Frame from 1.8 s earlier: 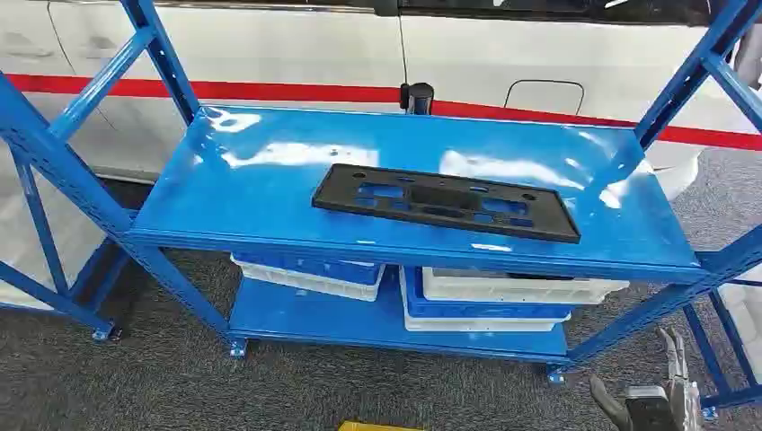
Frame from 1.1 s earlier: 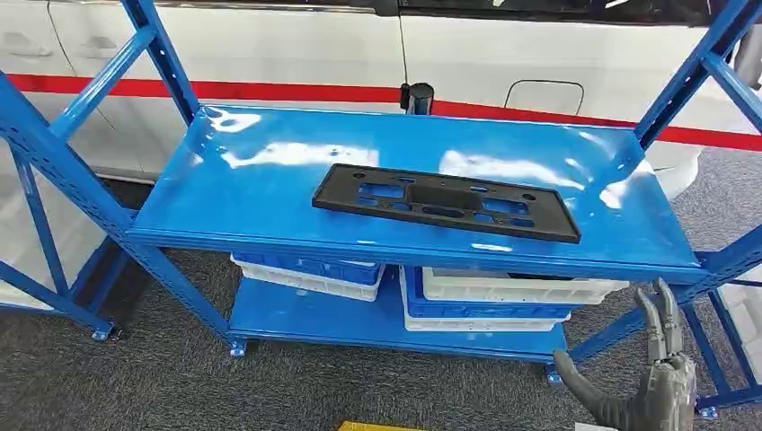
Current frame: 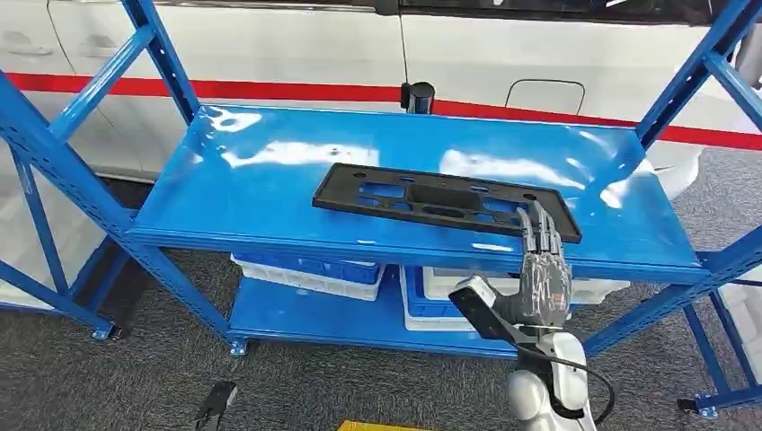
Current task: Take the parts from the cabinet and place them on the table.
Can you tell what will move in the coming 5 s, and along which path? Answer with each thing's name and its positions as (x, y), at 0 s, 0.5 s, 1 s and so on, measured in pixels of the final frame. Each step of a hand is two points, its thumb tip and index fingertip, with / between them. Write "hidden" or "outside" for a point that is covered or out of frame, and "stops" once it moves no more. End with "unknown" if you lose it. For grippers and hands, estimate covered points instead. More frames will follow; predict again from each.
black plastic license plate bracket: (445, 201) (445, 201) (445, 201) (445, 201) (445, 201) (445, 204) (456, 205) (471, 194) (495, 166) (505, 136) (573, 217)
right robot hand: (479, 286)/(520, 210) (480, 270)/(514, 195) (470, 256)/(503, 188) (435, 246)/(460, 180) (407, 237)/(420, 174) (412, 225)/(416, 193) (424, 224)/(425, 193) (446, 213)/(448, 185) (482, 191)/(492, 166) (512, 200)/(531, 170) (547, 266)/(579, 251)

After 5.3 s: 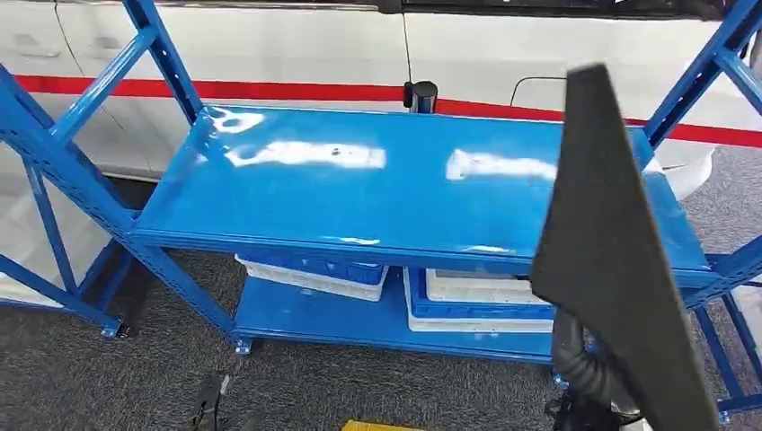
black plastic license plate bracket: (614, 265) (595, 274) (578, 278) (563, 270) (564, 264) (558, 260) (552, 251) (543, 244) (549, 251) (555, 257) (561, 262)
right robot hand: (568, 305)/(607, 300) (560, 314)/(604, 308) (549, 318)/(592, 295) (541, 310)/(583, 277) (539, 307)/(582, 274) (535, 304)/(577, 273) (530, 300)/(572, 270) (528, 298)/(569, 266) (527, 298)/(568, 267) (531, 302)/(571, 269) (535, 305)/(574, 271)

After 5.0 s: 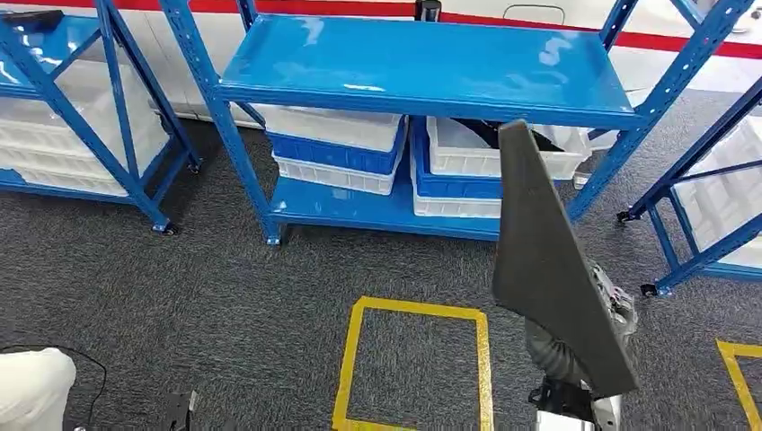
black plastic license plate bracket: (561, 262) (555, 253) (562, 255) (577, 262) (592, 270) (596, 266) (601, 262) (604, 251) (601, 233) (598, 214) (585, 205)
right robot hand: (535, 305)/(574, 271) (540, 302)/(579, 271) (549, 304)/(589, 275) (560, 308)/(601, 281) (572, 312)/(614, 287) (575, 310)/(618, 286) (577, 305)/(620, 286) (575, 295)/(614, 283) (568, 279)/(600, 276) (562, 264)/(587, 269) (550, 258)/(574, 265)

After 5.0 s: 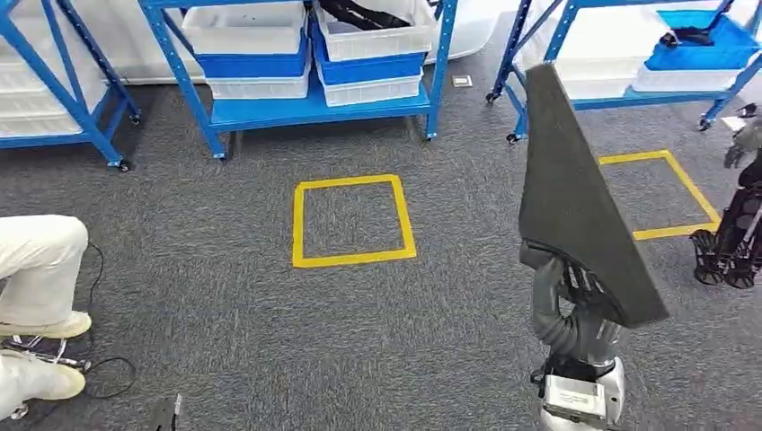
black plastic license plate bracket: (585, 205) (577, 205) (562, 218) (559, 228) (553, 237) (540, 234) (535, 226) (524, 221) (500, 218) (503, 221) (503, 228)
right robot hand: (550, 258)/(574, 265) (548, 258)/(571, 267) (543, 280)/(580, 275) (554, 293)/(592, 277) (562, 307)/(598, 279) (554, 312)/(587, 278) (546, 304)/(582, 272) (539, 304)/(572, 271) (526, 312)/(546, 262) (519, 299)/(550, 263) (515, 299)/(544, 262)

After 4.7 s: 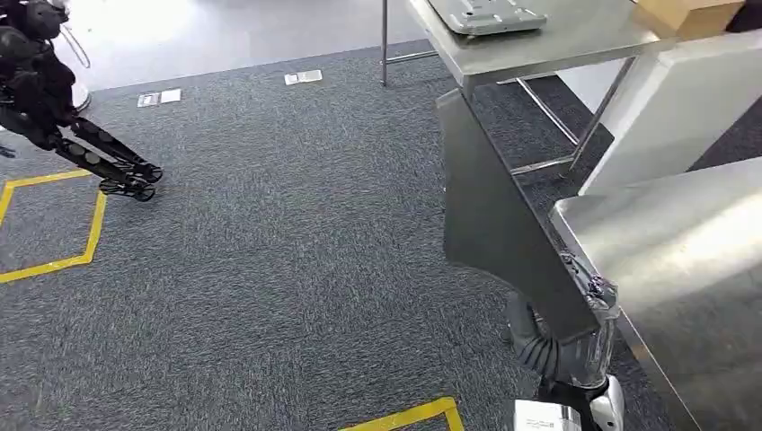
black plastic license plate bracket: (510, 221) (499, 232) (496, 229) (493, 226) (490, 223) (490, 219) (489, 215) (495, 211) (527, 205) (552, 201) (567, 202)
right robot hand: (517, 293)/(549, 260) (513, 304)/(541, 264) (514, 305)/(540, 263) (514, 307)/(539, 263) (515, 308)/(538, 261) (516, 305)/(536, 259) (518, 301)/(535, 256) (519, 289)/(532, 246) (520, 245)/(529, 210) (529, 217)/(536, 183) (534, 207)/(538, 173)

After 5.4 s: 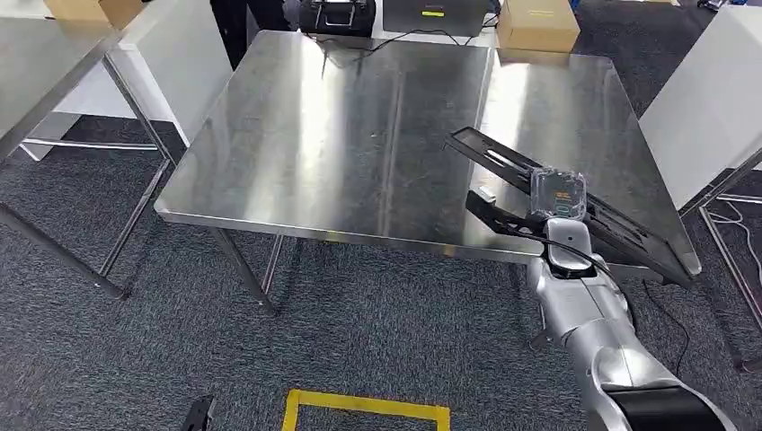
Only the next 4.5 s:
black plastic license plate bracket: (567, 206) (567, 213) (573, 221) (580, 229) (584, 224) (588, 220) (592, 215) (550, 203) (508, 190) (476, 203)
right robot hand: (530, 207)/(532, 174) (527, 212)/(531, 180) (532, 219)/(537, 188) (537, 226)/(543, 195) (541, 221)/(547, 189) (545, 216)/(550, 183) (549, 211)/(554, 177) (509, 206)/(512, 173) (469, 201)/(470, 168) (440, 204)/(448, 158)

